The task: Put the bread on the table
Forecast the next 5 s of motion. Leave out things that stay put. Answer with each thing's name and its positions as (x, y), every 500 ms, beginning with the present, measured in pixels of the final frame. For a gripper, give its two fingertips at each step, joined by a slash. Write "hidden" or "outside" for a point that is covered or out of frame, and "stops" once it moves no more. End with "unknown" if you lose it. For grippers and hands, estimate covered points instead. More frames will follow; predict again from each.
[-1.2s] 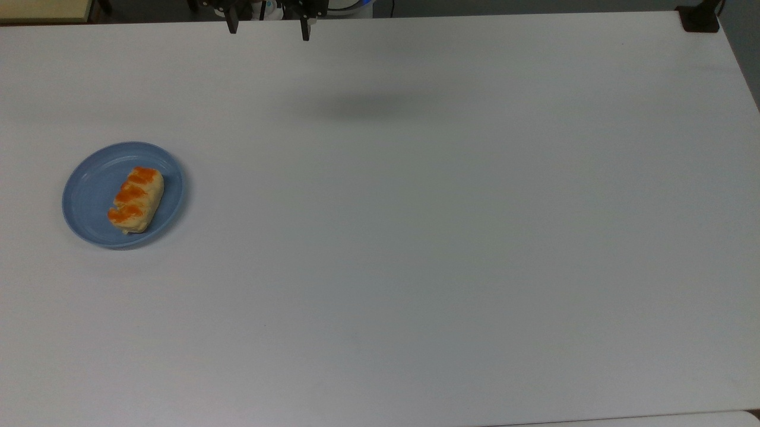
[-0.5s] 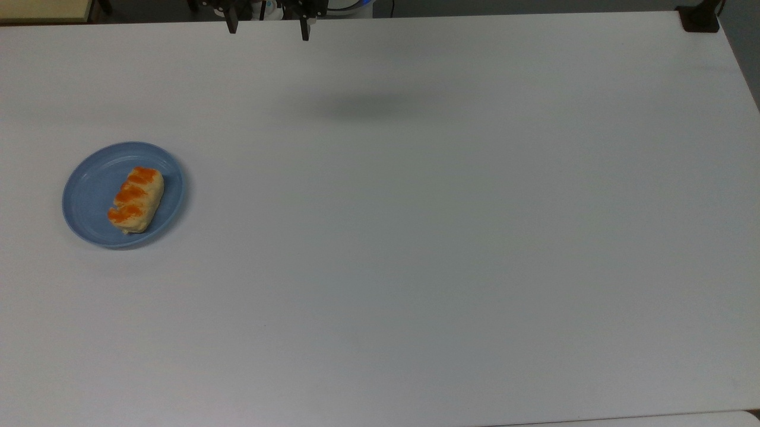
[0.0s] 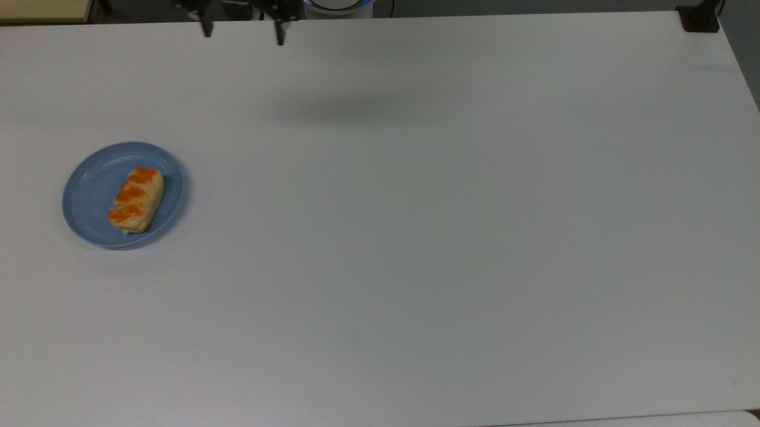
bread with orange topping: (137, 199) (137, 199) (137, 199) (137, 199) (137, 200) (136, 199) (121, 174) (200, 176) (275, 190) (318, 200) (321, 200)
gripper: (214, 34)/(280, 42) (86, 68)/(149, 80) (81, 139)/(136, 154) (105, 187)/(153, 204) (121, 197)/(150, 206) (127, 200)/(139, 204) (114, 172)/(120, 173) (184, 168)/(191, 169) (296, 196)/(303, 196) (293, 205)/(315, 206) (269, 86)/(333, 88)

